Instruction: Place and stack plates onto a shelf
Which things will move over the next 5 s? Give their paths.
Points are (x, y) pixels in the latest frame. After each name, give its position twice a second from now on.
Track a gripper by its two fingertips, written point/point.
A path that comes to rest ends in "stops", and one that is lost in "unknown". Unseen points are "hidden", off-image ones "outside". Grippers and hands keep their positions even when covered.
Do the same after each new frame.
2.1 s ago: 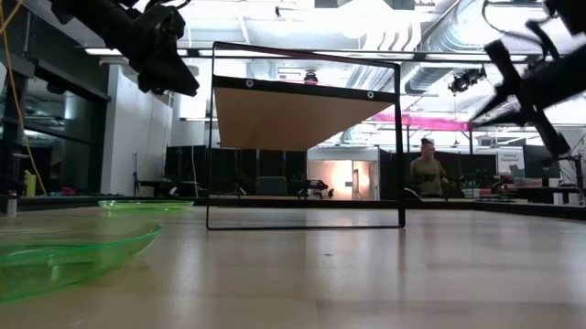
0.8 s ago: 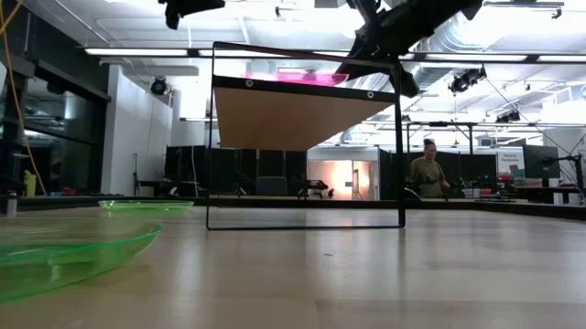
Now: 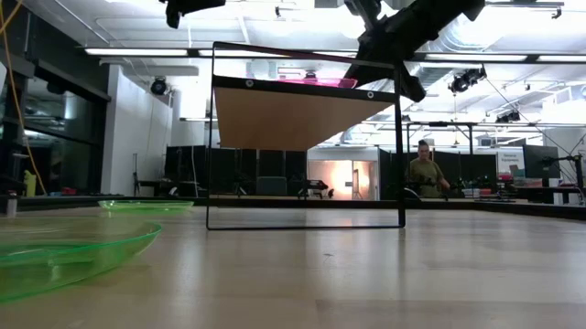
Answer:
green translucent plate: (146, 206) (146, 206) (146, 206) (146, 206) (146, 206) (146, 206) (146, 206) (146, 206) (146, 206) (146, 203) (142, 158)
robot's left gripper: (225, 2)/outside (225, 3)/outside (225, 4)/outside (224, 8)/outside (142, 125)/(152, 121) (90, 190)/(105, 187) (88, 196)/(103, 193) (93, 207)/(108, 203) (98, 209)/(108, 206) (101, 197)/(102, 197) (103, 148)/(103, 148)
robot's right gripper: (342, 88)/(342, 88) (331, 78)/(338, 89) (339, 47)/(348, 65) (360, 39)/(368, 54) (366, 51)/(375, 65) stops

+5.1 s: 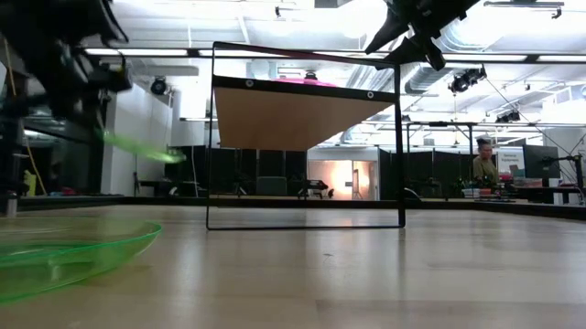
green translucent plate: (141, 147) (199, 72) hidden hidden hidden hidden hidden hidden hidden hidden hidden
robot's left gripper: (102, 134)/(102, 134) (160, 47)/(160, 47) (240, 55)/(240, 55) (246, 98)/(246, 98) (247, 101)/(247, 101) (248, 101)/(253, 100) (248, 88)/(257, 83) (237, 18)/(240, 6) outside (219, 4)/outside (219, 4)/outside
robot's right gripper: (368, 54)/(377, 67) (368, 55)/(378, 68) (369, 57)/(379, 69) (369, 57)/(379, 69) (369, 57)/(380, 69) (370, 58)/(380, 69) (370, 57)/(380, 69) (368, 56)/(378, 68) (367, 52)/(375, 66) (366, 50)/(374, 65) (407, 24)/(410, 51)

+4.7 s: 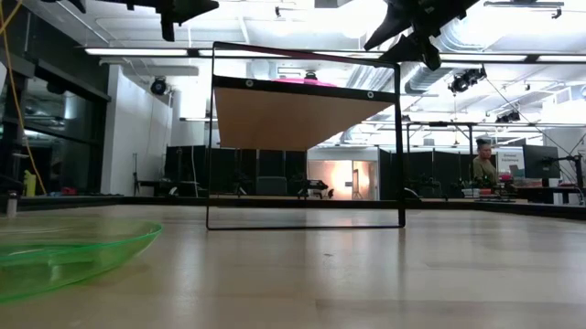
pink translucent plate: hidden hidden hidden hidden hidden hidden hidden (553, 46) (488, 0) (344, 14) (310, 69)
robot's right gripper: (366, 50)/(374, 65) (499, 34)/(501, 64) outside outside outside outside outside outside outside (389, 28)/(389, 28) (359, 67)/(359, 67)

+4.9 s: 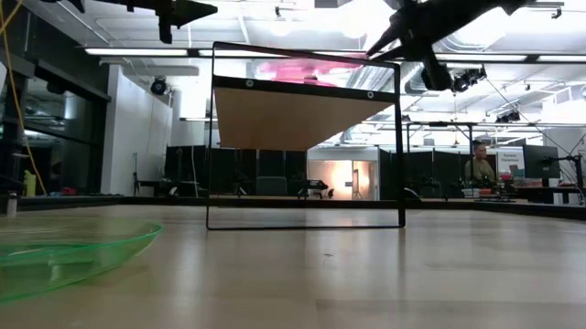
pink translucent plate: (311, 68) (303, 75) (298, 79) (299, 83) (299, 83) (299, 83) (299, 83) (299, 83) hidden (299, 83) (299, 83)
green translucent plate: (41, 255) (41, 255) (41, 255) (41, 255) (41, 255) (41, 255) (41, 255) (41, 255) (46, 259) (319, 261) (394, 251)
robot's right gripper: (362, 62)/(362, 62) (350, 80)/(350, 80) (338, 84)/(339, 85) (334, 60)/(347, 84) outside outside outside (64, 153)/(64, 153) (104, 231)/(104, 231) (408, 266)/(408, 266) outside

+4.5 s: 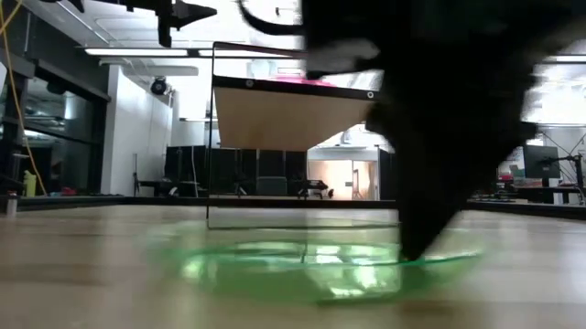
green translucent plate: (319, 261) (394, 251) (470, 241) (546, 231) (546, 231) (546, 231) (534, 213) (545, 184) hidden hidden hidden
robot's left gripper: (218, 11)/outside (217, 11)/outside (217, 12)/outside (217, 13)/outside (217, 27)/(220, 15) (217, 27)/(220, 15) (217, 27)/(220, 15) (217, 28)/(220, 15) (217, 28)/(220, 15) outside outside
robot's right gripper: (408, 266)/(408, 266) outside outside (550, 149)/(552, 158) (549, 185)/(565, 205) (554, 217)/(572, 234) (566, 232)/(568, 233) outside outside (397, 13)/(397, 13) (346, 77)/(346, 77)

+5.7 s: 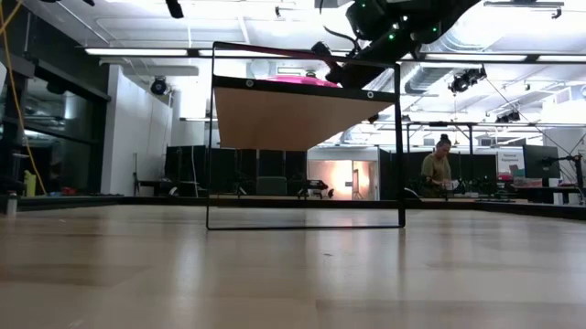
robot's left gripper: outside outside outside outside outside outside (175, 36)/(175, 36) (164, 60)/(164, 60) (164, 61)/(164, 61) (164, 66)/(164, 66) (163, 66)/(163, 66)
robot's right gripper: (314, 108)/(314, 108) (317, 113)/(318, 115) (304, 95)/(316, 112) (357, 52)/(366, 69) (388, 25)/(388, 27) (391, 23)/(391, 23) (407, 38)/(407, 38) (427, 3)/(427, 3) (462, 21)/(462, 21) (476, 43)/(476, 43) (465, 55)/(465, 55)

